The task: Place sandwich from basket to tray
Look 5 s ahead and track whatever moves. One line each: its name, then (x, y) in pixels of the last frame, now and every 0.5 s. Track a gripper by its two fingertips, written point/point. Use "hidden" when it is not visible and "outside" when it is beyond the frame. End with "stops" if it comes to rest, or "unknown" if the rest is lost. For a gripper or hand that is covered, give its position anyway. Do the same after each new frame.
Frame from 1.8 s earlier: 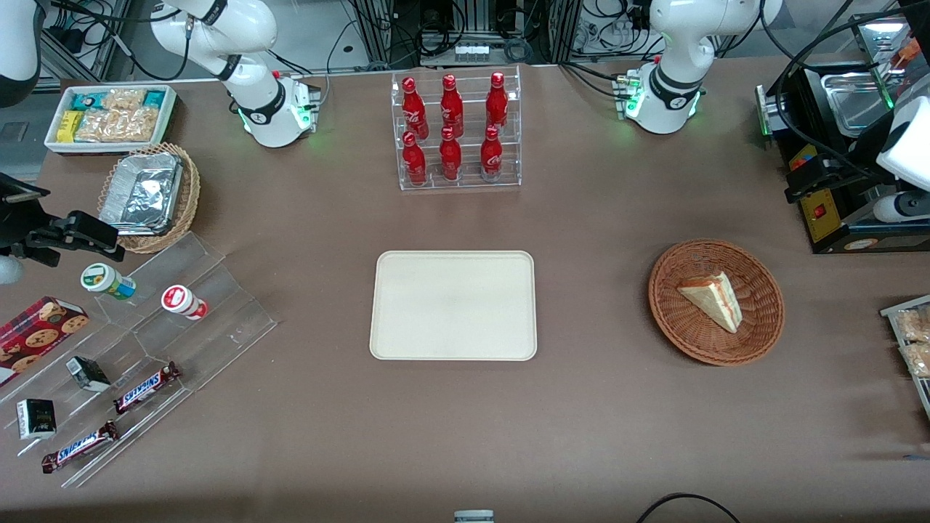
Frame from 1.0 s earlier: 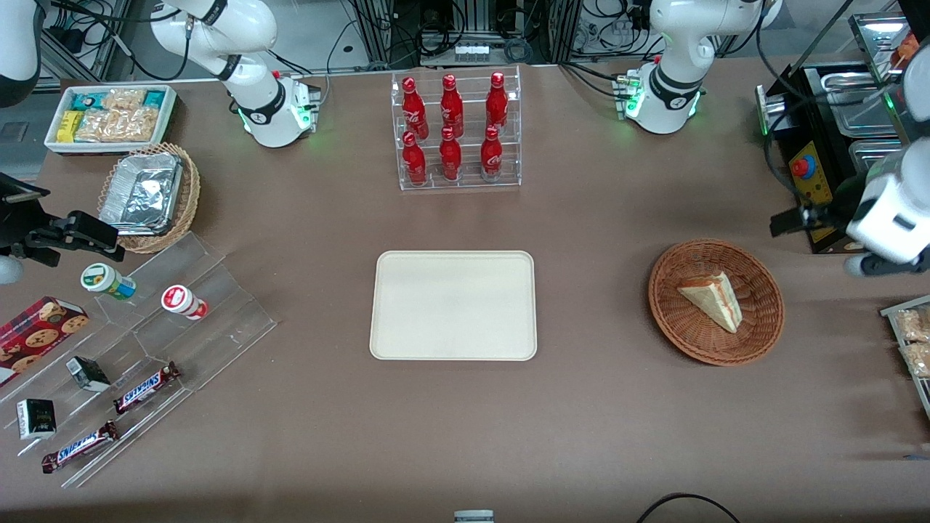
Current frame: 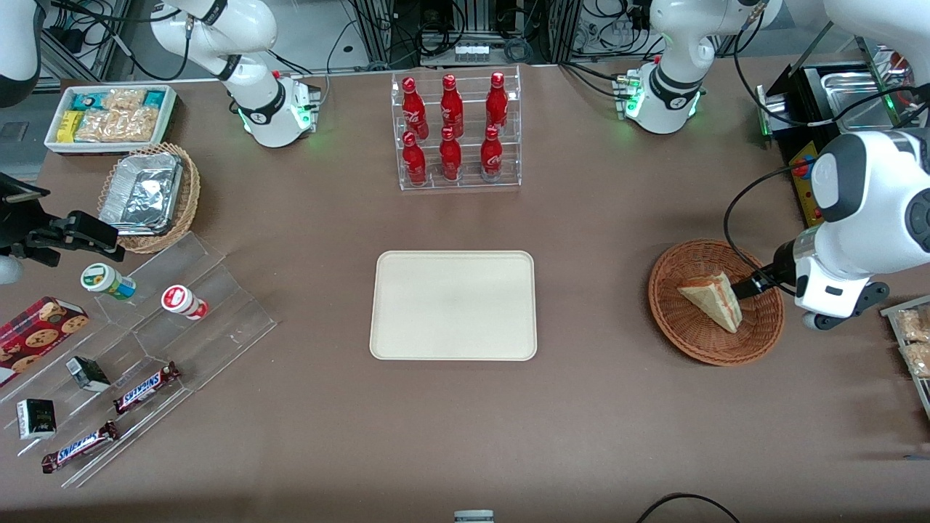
triangular sandwich: (713, 299) (713, 299) (713, 299) (713, 299) (713, 299) (719, 299) (725, 298) (724, 288) (698, 284) (654, 278) (593, 275)
gripper: (737, 289)/(775, 267) (725, 303)/(751, 273) (711, 300)/(735, 271) (708, 299)/(731, 270) (704, 301)/(725, 275) (709, 294)/(715, 286) (722, 291)/(728, 283) (722, 280)/(730, 272) (704, 273)/(713, 265) (640, 259)/(651, 253) (581, 248)/(589, 246)

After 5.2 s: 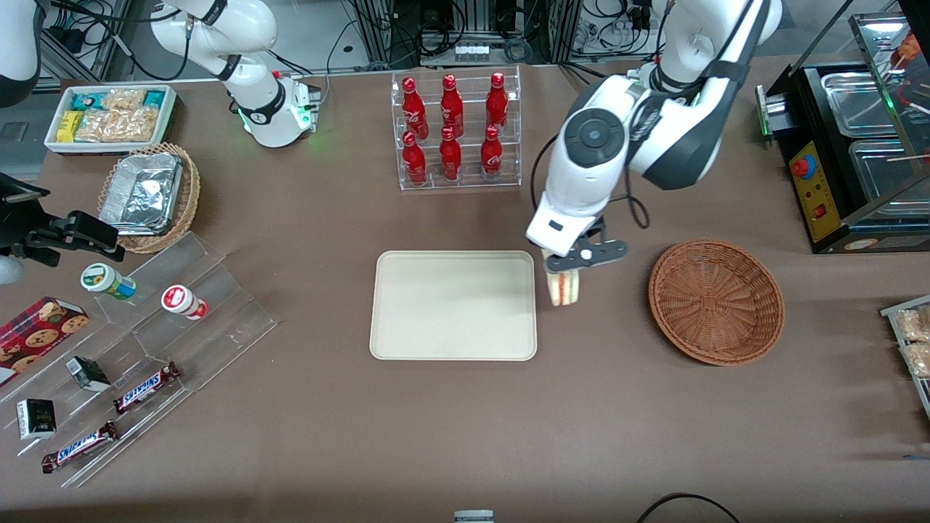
triangular sandwich: (562, 275) (515, 273) (500, 286) (495, 291) stops
gripper: (556, 249)/(564, 247) (512, 249)/(520, 248) (499, 264)/(506, 264) (495, 275)/(502, 274) (490, 278)/(497, 278) (485, 280)/(499, 278) (470, 283)/(509, 278) (478, 266)/(521, 258) (515, 250)/(562, 237) (576, 228)/(626, 207) (667, 207)/(720, 185)

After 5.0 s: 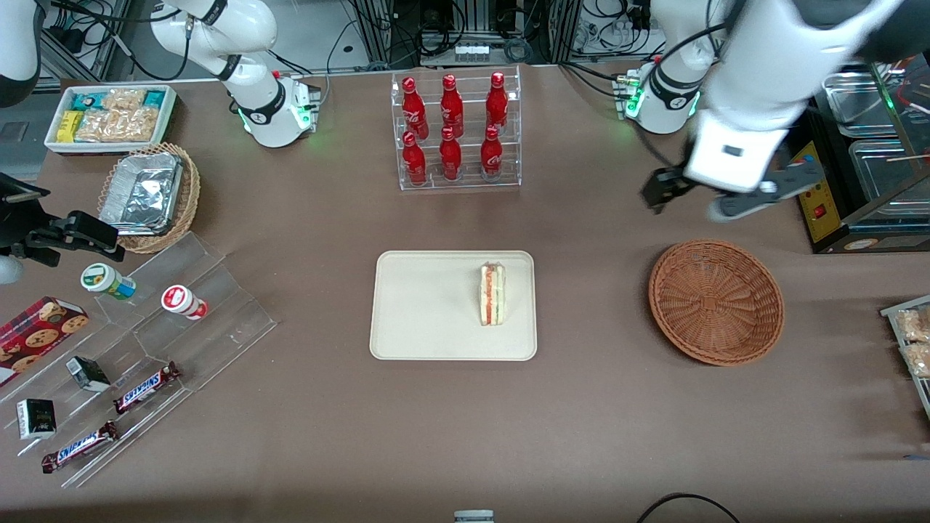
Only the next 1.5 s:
gripper: (657, 209)/(710, 187) (753, 183)/(810, 165) (795, 157)/(851, 142) (781, 155)/(837, 141)

